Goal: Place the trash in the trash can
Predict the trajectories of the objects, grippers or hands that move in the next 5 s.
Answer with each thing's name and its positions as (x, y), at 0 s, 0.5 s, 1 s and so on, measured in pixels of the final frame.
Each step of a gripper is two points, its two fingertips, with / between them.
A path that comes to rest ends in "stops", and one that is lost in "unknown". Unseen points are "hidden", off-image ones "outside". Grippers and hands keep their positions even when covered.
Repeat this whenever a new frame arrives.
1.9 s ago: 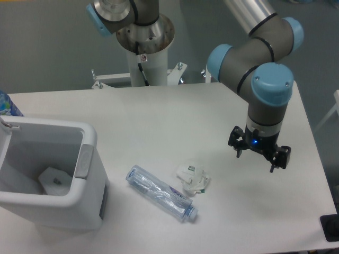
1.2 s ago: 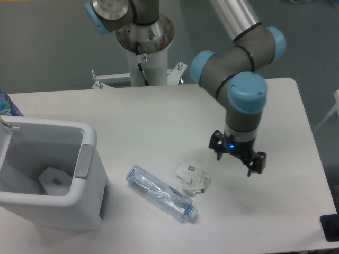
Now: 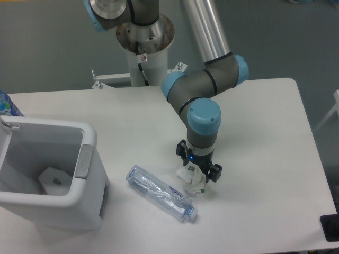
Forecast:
crumpled white wrapper: (193, 178) (194, 180) (195, 184) (181, 184) (135, 174) (99, 173) (76, 183) (66, 187) stops
gripper: (208, 180)/(186, 164) (200, 175)/(200, 175) (207, 178)/(207, 178) (195, 183)/(195, 183) (160, 167)/(160, 167) (80, 157)/(80, 157) (72, 158)/(34, 134) (93, 161)/(54, 142) (186, 167)/(145, 161) (214, 187)/(178, 192) (213, 201)/(183, 214)

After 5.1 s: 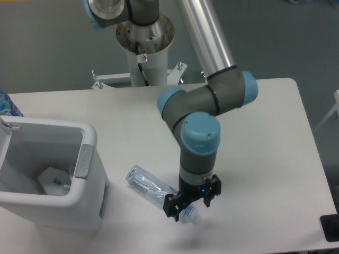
clear plastic bottle: (161, 193) (161, 193) (161, 193) (162, 193) (163, 193) (163, 197) (165, 206) (135, 205) (79, 193) (35, 187) (38, 183)
gripper: (208, 205)/(179, 217) (198, 202)/(171, 215) (192, 201)/(166, 215) (192, 197)/(167, 211) (189, 201)/(168, 212) (182, 208)/(165, 217) (184, 228)/(163, 237) (189, 233)/(162, 238) (118, 214)/(84, 211) (35, 210)/outside (37, 202)/outside

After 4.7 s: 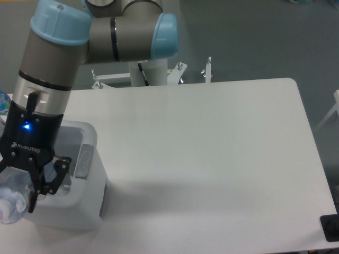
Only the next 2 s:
clear plastic bottle: (26, 189) (47, 178) (64, 169) stops
gripper: (27, 209)/outside (40, 196)/outside (130, 199)/(84, 194) (223, 196)/(184, 193) (258, 182)/(221, 177)

